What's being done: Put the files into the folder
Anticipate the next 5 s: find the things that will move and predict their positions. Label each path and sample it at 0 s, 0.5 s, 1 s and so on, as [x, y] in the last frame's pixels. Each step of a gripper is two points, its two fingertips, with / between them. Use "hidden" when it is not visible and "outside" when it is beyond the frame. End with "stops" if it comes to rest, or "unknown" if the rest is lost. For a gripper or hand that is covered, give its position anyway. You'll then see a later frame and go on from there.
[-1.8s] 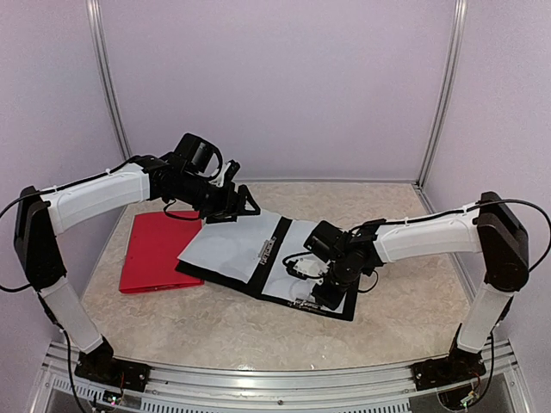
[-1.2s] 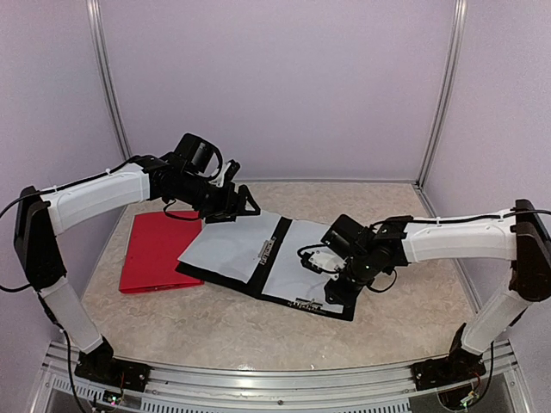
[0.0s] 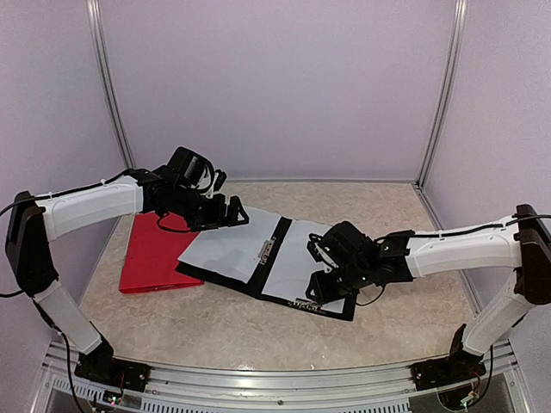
left gripper: [249, 219]/[245, 223] [249, 219]/[245, 223] [249, 221]/[246, 224] [255, 232]/[252, 234] [272, 261]/[272, 253] [289, 290]/[292, 272] [299, 307]/[303, 286] [301, 306]/[305, 290] [304, 305]/[307, 294] stops
right gripper: [307, 296]/[315, 302] [308, 298]/[316, 304] [311, 300]/[318, 307] [314, 302]/[321, 310] [316, 301]/[324, 309] [318, 300]/[327, 309] [319, 299]/[328, 309] [319, 299]/[328, 309] [319, 299]/[328, 309] [321, 299]/[331, 308] [321, 297]/[332, 306]

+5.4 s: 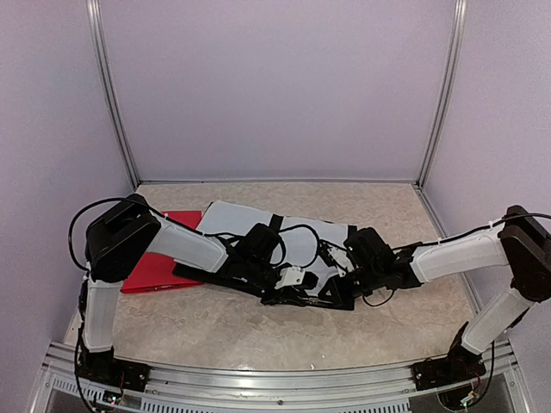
black folder with white papers: [270, 253] [264, 253] [268, 251] [268, 251] [269, 251] [270, 251] [279, 251] [284, 251] stops
left gripper: [306, 305]/[308, 297] [305, 304]/[307, 297] [303, 302]/[306, 296] [303, 302]/[306, 296] [303, 302]/[306, 296] [303, 302]/[306, 296] [305, 303]/[307, 297] [306, 307]/[309, 297] [306, 312]/[309, 296] [295, 306]/[296, 287] [271, 284]/[273, 271]
right gripper: [319, 296]/[332, 304] [315, 297]/[331, 306] [313, 296]/[329, 307] [313, 297]/[328, 308] [312, 297]/[328, 309] [312, 298]/[327, 310] [313, 301]/[329, 314] [316, 305]/[332, 317] [320, 310]/[336, 320] [323, 306]/[335, 314] [327, 292]/[336, 302]

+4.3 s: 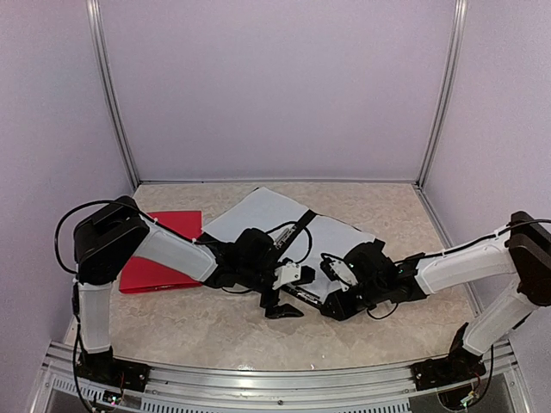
black folder with white papers: [288, 250] [288, 250] [288, 250] [288, 250] [288, 250] [288, 249] [288, 249] [294, 238] [317, 243] [345, 242] [360, 241]
left gripper: [304, 315]/[305, 293] [280, 292]/[282, 277] [256, 270]/[259, 261] [234, 252]/[240, 247] [231, 254]/[240, 246] [234, 253]/[240, 245] [236, 251]/[240, 244] [249, 245]/[254, 235] [279, 249]/[285, 241] [323, 258]/[330, 252] [346, 274]/[353, 268]
right gripper: [321, 311]/[334, 318] [325, 297]/[336, 306] [329, 283]/[337, 295] [328, 269]/[335, 282] [313, 262]/[321, 274] [309, 264]/[318, 276] [306, 266]/[315, 278] [308, 263]/[317, 275] [339, 231]/[346, 245] [363, 216]/[368, 232] [389, 204]/[392, 220]

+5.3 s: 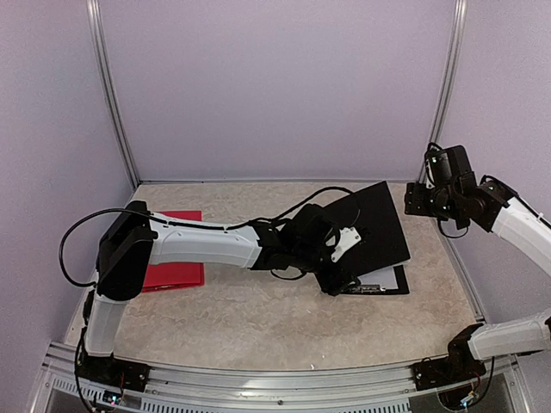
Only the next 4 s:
black folder with white papers: [365, 242] [364, 251] [364, 251] [350, 253] [316, 263] [312, 265] stops
left gripper: [351, 286]/[358, 280] [329, 290]/[334, 285] [294, 283]/[308, 259] [243, 259]/[249, 231] [204, 244]/[204, 215] [187, 235]/[189, 207] [179, 225]/[184, 199] [178, 222]/[185, 192] [176, 219]/[187, 185]
right gripper: [405, 196]/[406, 213] [392, 224]/[392, 240] [386, 236]/[385, 249] [369, 233]/[367, 246] [334, 233]/[333, 247] [350, 211]/[354, 230] [373, 194]/[382, 220] [386, 194]/[393, 223] [397, 194]/[404, 226]

